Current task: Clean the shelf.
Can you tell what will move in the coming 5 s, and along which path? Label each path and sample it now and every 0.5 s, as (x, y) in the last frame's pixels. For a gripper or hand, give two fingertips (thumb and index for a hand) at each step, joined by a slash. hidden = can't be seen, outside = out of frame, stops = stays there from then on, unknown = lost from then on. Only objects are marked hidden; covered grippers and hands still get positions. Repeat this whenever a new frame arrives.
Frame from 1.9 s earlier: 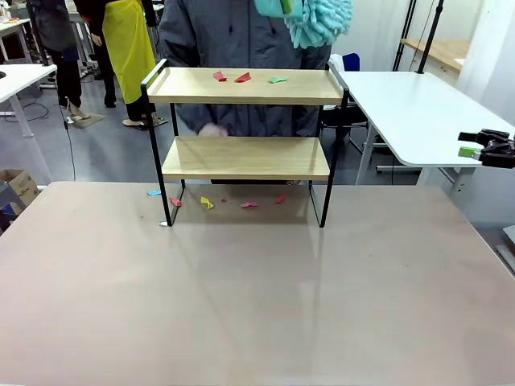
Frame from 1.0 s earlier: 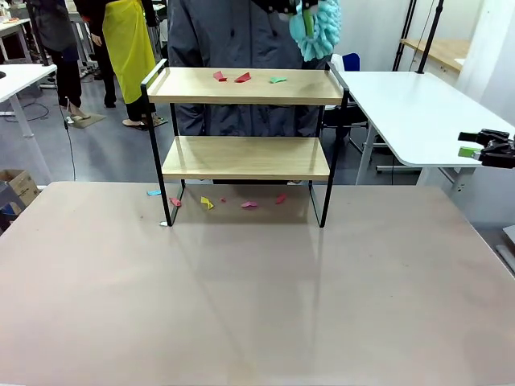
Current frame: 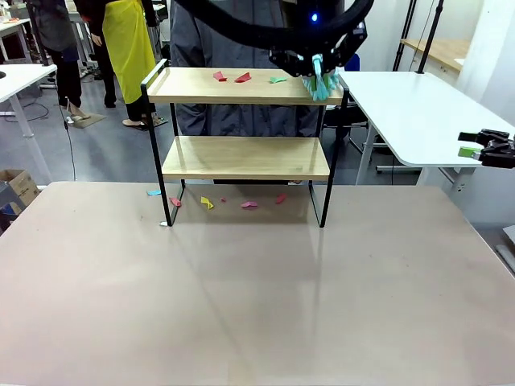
turquoise microfiber duster: (321, 70) (319, 78) (254, 74) (176, 67) (151, 50) (183, 53) (226, 61) (270, 69) (205, 174) (176, 229) (174, 236)
red paper strip: (220, 76) (220, 76) (215, 77) (148, 100) (80, 201) (61, 230) (53, 237) (45, 244) stops
folded red paper scrap: (243, 77) (243, 77) hidden hidden (128, 227) stops
green paper scrap: (278, 80) (278, 80) hidden hidden (112, 222) stops
robot's left gripper: (324, 85)/(317, 86) (323, 92)/(315, 93) (269, 88)/(262, 89) (170, 95)/(163, 94) (142, 66)/(134, 64) (156, 73)/(148, 71) (199, 57)/(193, 58) (195, 91)/(192, 93) (133, 163)/(133, 160) (101, 205)/(102, 201) (101, 200)/(102, 196)

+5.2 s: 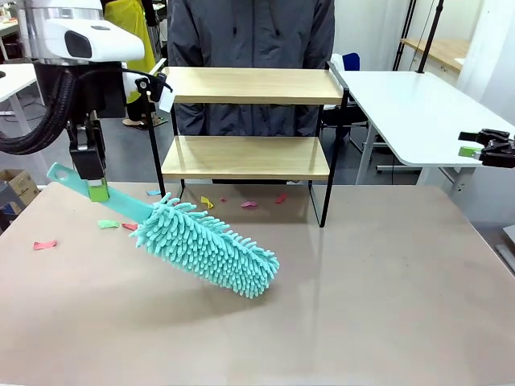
turquoise microfiber duster: (174, 234) (174, 234) (174, 234) (174, 234) (174, 234) (174, 234) (198, 233) (235, 225) (257, 218) (264, 219) (283, 212)
robot's left gripper: (101, 199)/(101, 196) (101, 199)/(101, 196) (101, 199)/(101, 196) (101, 199)/(101, 196) (101, 199)/(101, 196) (101, 199)/(101, 196) (109, 201)/(109, 197) (188, 212)/(184, 209) (226, 223)/(221, 221) (230, 226)/(224, 224) (270, 228)/(263, 228)

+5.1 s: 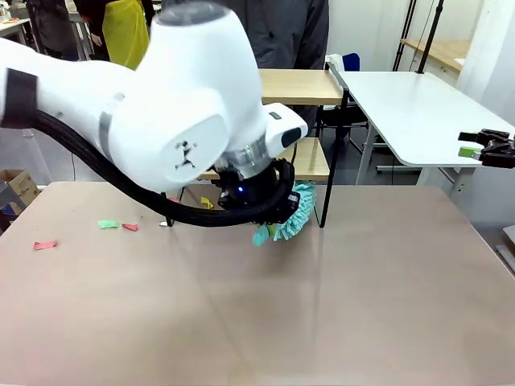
turquoise microfiber duster: (287, 211) (289, 211) (294, 215) (295, 218) (269, 223) (215, 225) (183, 222) (183, 213) (204, 207) (259, 209) (199, 245)
yellow paper scrap: (207, 203) hidden hidden hidden hidden hidden hidden hidden hidden hidden (171, 203)
robot's left gripper: (273, 231)/(267, 230) (288, 232)/(282, 232) (299, 234)/(293, 234) (302, 246)/(296, 246) (280, 251)/(275, 251) (218, 257)/(212, 257) (169, 253)/(163, 253) (178, 247)/(173, 247) (195, 228)/(189, 228) (230, 234)/(225, 233) (146, 242)/(144, 241)

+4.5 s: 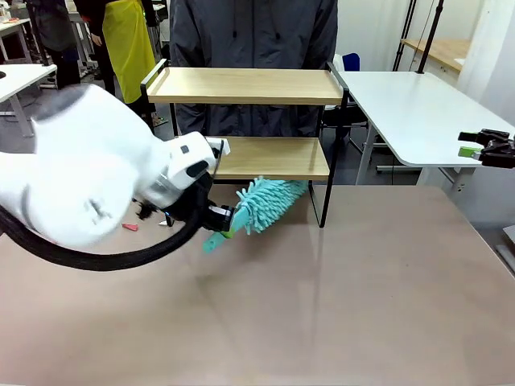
turquoise microfiber duster: (259, 209) (199, 245) (172, 246) (154, 240) (136, 233) (132, 232) (152, 216) (192, 200) (237, 194) (246, 203) (243, 205)
robot's left gripper: (230, 234)/(225, 233) (146, 242)/(144, 241) (29, 219)/(30, 215) (45, 189)/(47, 185) (36, 193)/(39, 189) (37, 193)/(39, 189) (40, 184)/(42, 180) (106, 194)/(107, 190) (147, 205)/(148, 200) (155, 213)/(156, 208) (152, 213)/(153, 208)
robot's right gripper: (459, 137)/(460, 150) (459, 137)/(460, 150) (460, 137)/(460, 150) (460, 137)/(460, 150) (460, 137)/(460, 150) (460, 137)/(460, 150) (454, 111)/(461, 124) (427, 91)/(448, 95) (412, 121)/(436, 124) (410, 121)/(430, 126) (402, 126)/(422, 132)

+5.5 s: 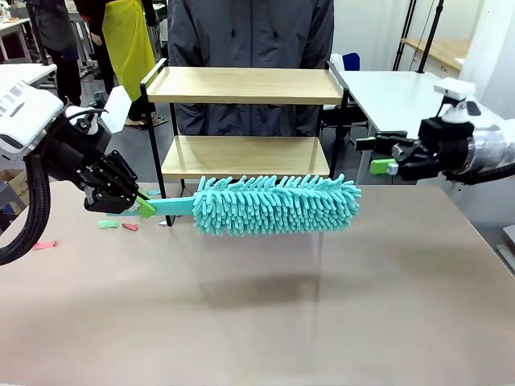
robot's left gripper: (152, 213)/(153, 208) (152, 213)/(153, 208) (152, 213)/(153, 208) (152, 213)/(153, 208) (152, 213)/(153, 208) (152, 213)/(153, 208) (151, 212)/(152, 208) (148, 211)/(149, 207) (149, 213)/(150, 208) (149, 216)/(150, 208) (136, 217)/(141, 197)
robot's right gripper: (356, 146)/(372, 164) (356, 156)/(370, 177) (345, 169)/(358, 182) (331, 190)/(343, 204) (328, 200)/(341, 213) (325, 202)/(339, 217) (307, 205)/(322, 223) (301, 207)/(309, 218) (302, 205)/(310, 215) (304, 206)/(307, 210) (304, 207)/(307, 210)

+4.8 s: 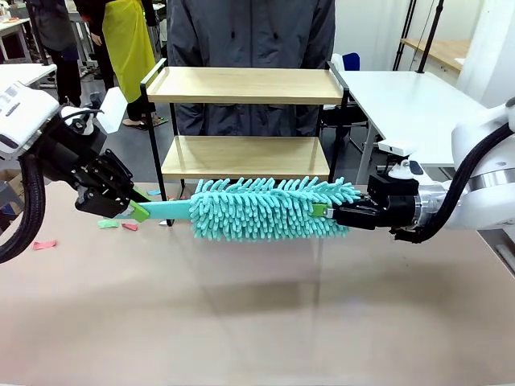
turquoise microfiber duster: (239, 210) (239, 211) (239, 211) (308, 118) (377, 25) (404, 35) (421, 70) (434, 101) (431, 111) (428, 121) (427, 125)
hand on the right: outside outside outside outside outside outside outside outside outside (344, 158)/(351, 166) (356, 121)/(361, 134)
robot's left gripper: (139, 223)/(146, 195) (104, 198)/(112, 174) (26, 161)/(45, 134) stops
robot's right gripper: (304, 206)/(307, 210) (304, 207)/(307, 211) (304, 207)/(307, 211) (317, 167)/(320, 170) (391, 21)/(391, 24) outside (486, 44)/(478, 45) (454, 119)/(448, 119) (449, 131)/(443, 131) stops

